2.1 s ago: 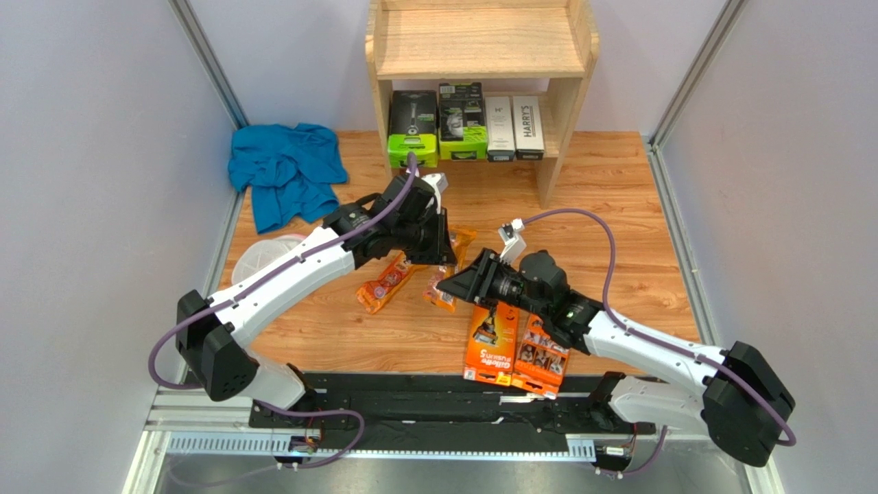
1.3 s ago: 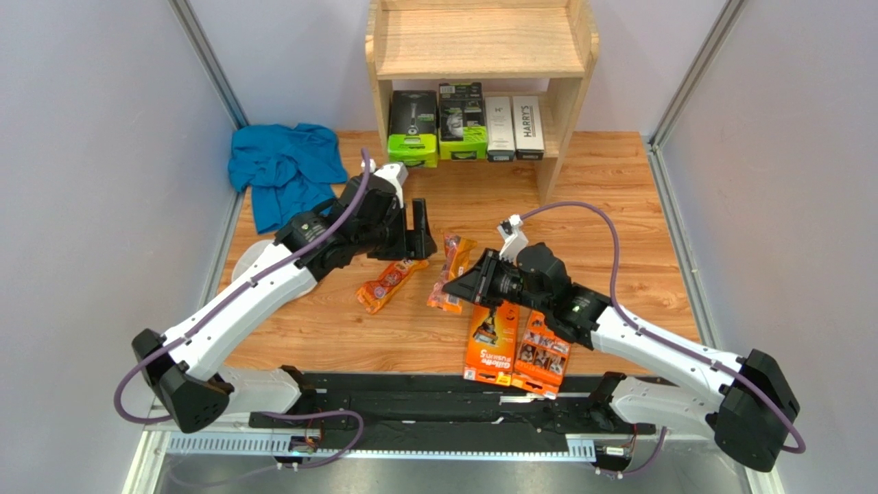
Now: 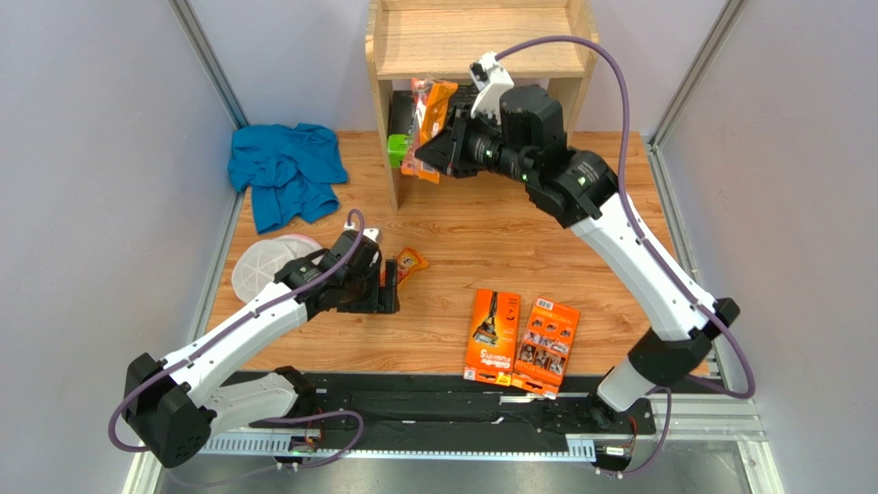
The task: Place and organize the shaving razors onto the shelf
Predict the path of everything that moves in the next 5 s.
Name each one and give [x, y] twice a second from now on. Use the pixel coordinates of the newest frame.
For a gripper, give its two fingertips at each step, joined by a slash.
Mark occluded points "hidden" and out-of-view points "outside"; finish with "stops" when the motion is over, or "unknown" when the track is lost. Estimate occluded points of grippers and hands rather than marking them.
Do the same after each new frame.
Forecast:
orange disposable razor bag: [429, 129] [425, 68] [425, 43] [416, 53] [417, 54] [416, 53] [415, 51] [418, 50] [433, 51] [477, 47] [469, 50]
robot's left gripper: [367, 306]/[398, 307] [370, 313]/[399, 313] [371, 318]/[399, 319] [370, 320]/[398, 320] stops
robot's right gripper: [423, 151]/[425, 151] [421, 85]/[422, 86] [419, 55]/[420, 57] [414, 51]/[421, 65] [428, 54]/[434, 63] [428, 61]/[433, 69] [417, 78]/[420, 82] [420, 79]/[420, 79] [431, 80]/[431, 80] [471, 67]/[471, 67] [464, 69]/[464, 69]

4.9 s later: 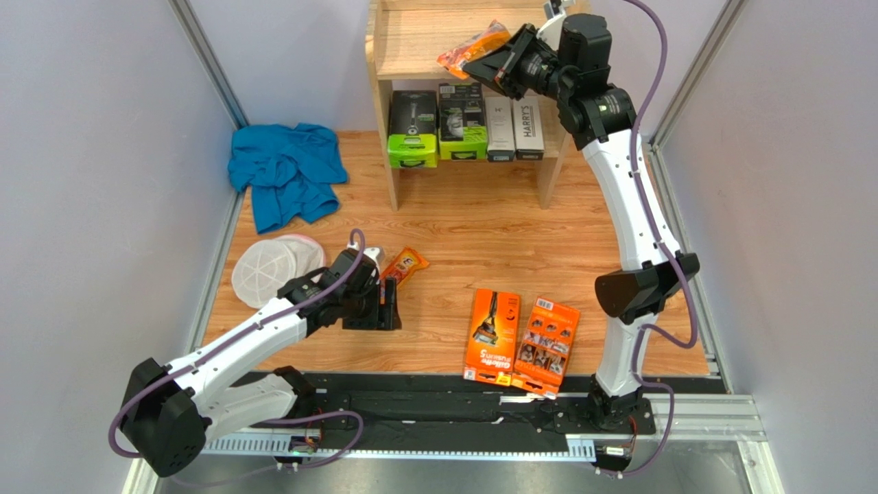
orange disposable razor bag: [475, 49] [424, 53] [424, 54] [428, 52] [426, 54] [430, 54] [431, 54] [431, 52] [414, 43] [406, 41] [395, 33]
robot's left gripper: [374, 325]/[400, 325] [373, 326]/[399, 327] [375, 303]/[401, 303] [379, 150]/[405, 145] [394, 113]/[410, 104] [407, 83]/[420, 73] [412, 81]/[421, 74] [421, 68]/[421, 68] [409, 52]/[409, 52] [408, 51]/[408, 51] [395, 48]/[395, 48]
robot's right gripper: [467, 68]/[467, 68] [428, 85]/[428, 85] [426, 78]/[426, 78] [426, 76]/[426, 76] [427, 80]/[427, 80] [428, 80]/[428, 80] [429, 80]/[429, 80] [432, 76]/[435, 81] [447, 94]/[455, 105] [474, 155]/[485, 164] [477, 185]/[489, 194]

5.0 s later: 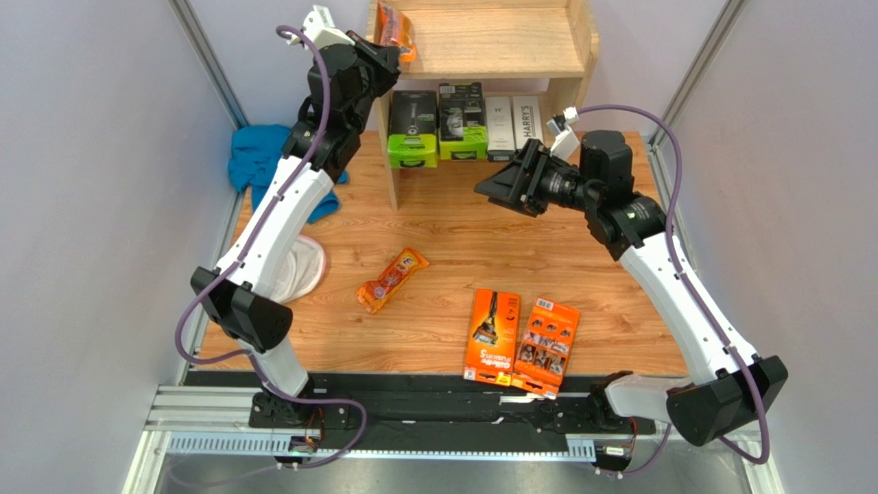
orange disposable razor bag: [392, 279] [392, 279] [392, 279] [392, 279] [392, 279] [392, 280] [395, 281] [411, 284] [430, 289] [428, 284] [423, 265]
robot's left gripper: [395, 47]/[395, 47] [387, 63]/[406, 46] [355, 97]/[386, 71] [345, 201]/[381, 197] [366, 254]/[400, 260] [379, 266]/[410, 276] [394, 282]/[394, 282] [421, 281]/[421, 281] [432, 294]/[432, 294] [428, 292]/[432, 293] [402, 284]/[427, 292]
robot's right gripper: [477, 186]/[490, 195] [482, 201]/[494, 210] [487, 212]/[502, 222] [494, 239]/[512, 251] [495, 254]/[516, 268] [494, 261]/[515, 275] [493, 267]/[514, 281] [470, 277]/[491, 289] [428, 265]/[447, 274] [433, 267]/[434, 268] [431, 245]/[432, 246]

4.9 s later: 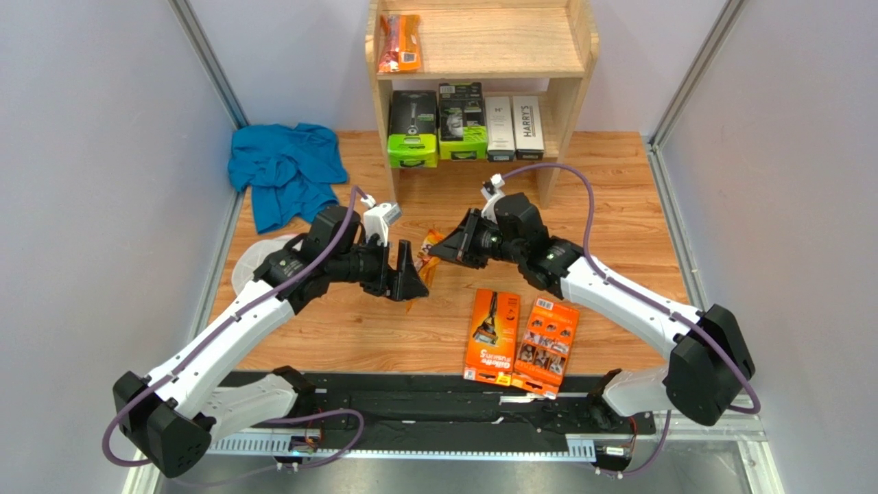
orange disposable razor bag: [424, 268] [412, 244] hidden hidden [409, 229] [410, 209] [433, 140] [445, 69] [460, 42] [456, 32] [443, 39]
robot's left gripper: [405, 285]/[428, 292] [381, 275]/[411, 286] [389, 271]/[411, 281] [399, 276]/[401, 277] [396, 267]/[399, 268] [405, 255]/[408, 256] [437, 187]/[440, 189] [449, 110]/[452, 111] [474, 63]/[475, 62] [470, 51]/[472, 48] [462, 55]/[467, 45]
robot's right gripper: [432, 251]/[433, 251] [423, 227]/[423, 228] [419, 232]/[419, 233] [412, 229]/[417, 232] [441, 229]/[463, 241] [509, 273]/[532, 283] [517, 326]/[541, 337] [519, 324]/[543, 334] [521, 321]/[545, 330] [519, 317]/[544, 326] [469, 179]/[493, 188]

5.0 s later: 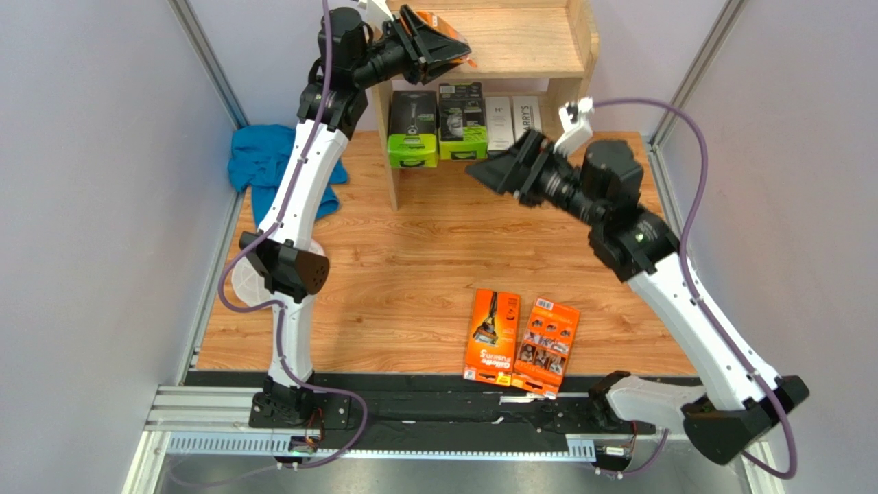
orange Gillette Fusion razor box: [492, 336] [492, 336] [492, 336] [492, 336] [492, 336] [492, 336] [492, 336] [492, 336] [492, 336] [492, 336] [473, 326]
robot's left gripper: [462, 55]/[467, 46] [456, 68]/[462, 56] [449, 63]/[455, 51] [444, 63]/[450, 51] [444, 74]/[450, 62] [432, 84]/[438, 72] [368, 188]/[388, 185] [371, 277]/[395, 272] [406, 293]/[431, 291] [418, 309]/[443, 306] [421, 307]/[445, 303]
robot's right gripper: [470, 167]/[493, 177] [468, 84]/[476, 98] [461, 68]/[463, 78] [459, 67]/[460, 73] [455, 54]/[455, 60] [451, 44]/[451, 50] [474, 97]/[482, 112] [511, 226]/[530, 240] [511, 287]/[534, 304] [504, 301]/[524, 315] [498, 310]/[499, 310]

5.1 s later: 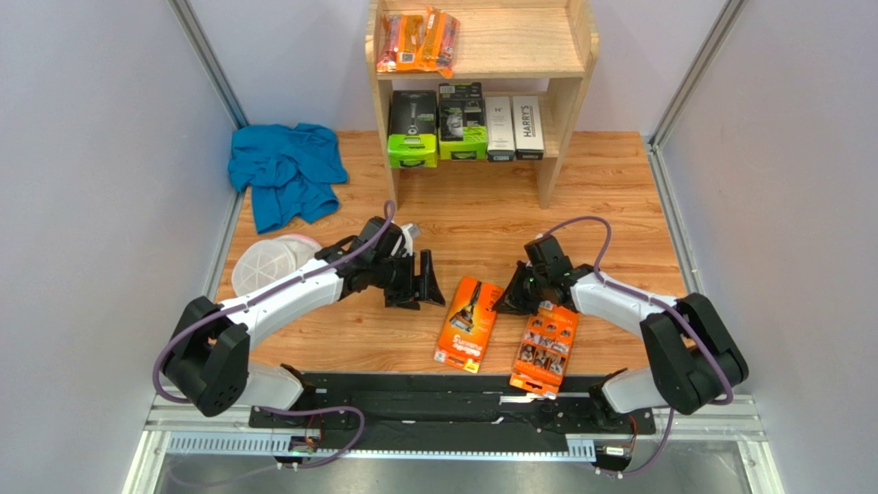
orange Gillette Fusion razor box: [469, 324] [454, 301] [455, 285] [455, 287] [457, 293] [459, 298] [464, 266] [473, 240] [476, 235] [476, 239] [475, 244]
robot's left gripper: [420, 307]/[444, 303] [410, 321]/[433, 314] [398, 301]/[423, 294] [419, 290]/[440, 285] [445, 292]/[461, 286] [457, 297]/[462, 295] [458, 268]/[463, 267] [469, 241]/[473, 240] [473, 235]/[477, 233] [472, 239]/[475, 237] [438, 239]/[457, 238]
robot's right gripper: [495, 308]/[495, 308] [478, 290]/[478, 290] [486, 278]/[486, 278] [485, 279]/[485, 279] [484, 278]/[484, 278] [481, 279]/[487, 284] [484, 270]/[498, 281] [485, 276]/[493, 283] [482, 273]/[485, 277] [484, 277]/[486, 279] [489, 278]/[492, 280]

